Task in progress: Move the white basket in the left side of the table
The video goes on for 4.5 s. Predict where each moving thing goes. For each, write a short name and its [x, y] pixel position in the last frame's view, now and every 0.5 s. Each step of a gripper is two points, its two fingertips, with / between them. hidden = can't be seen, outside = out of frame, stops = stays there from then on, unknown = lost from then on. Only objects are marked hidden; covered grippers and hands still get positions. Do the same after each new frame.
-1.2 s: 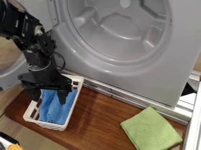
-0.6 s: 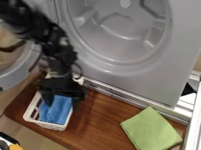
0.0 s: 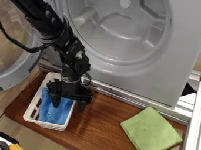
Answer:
white plastic basket: [54, 102] [50, 101] [47, 103] [57, 109] [87, 114] [119, 121] [141, 128] [146, 130] [148, 131] [148, 131]
blue cloth: [56, 105] [53, 106] [50, 108] [60, 114] [89, 119] [120, 126] [142, 133] [147, 135] stops
black robot gripper: [56, 107]/[80, 112] [62, 113]/[71, 115] [62, 114]/[68, 116] [71, 117]/[79, 119] [101, 122]/[109, 125] [133, 134]/[141, 137] [155, 145]/[164, 149] [148, 139]/[173, 149] [150, 133]/[179, 149] [137, 121]/[166, 138]

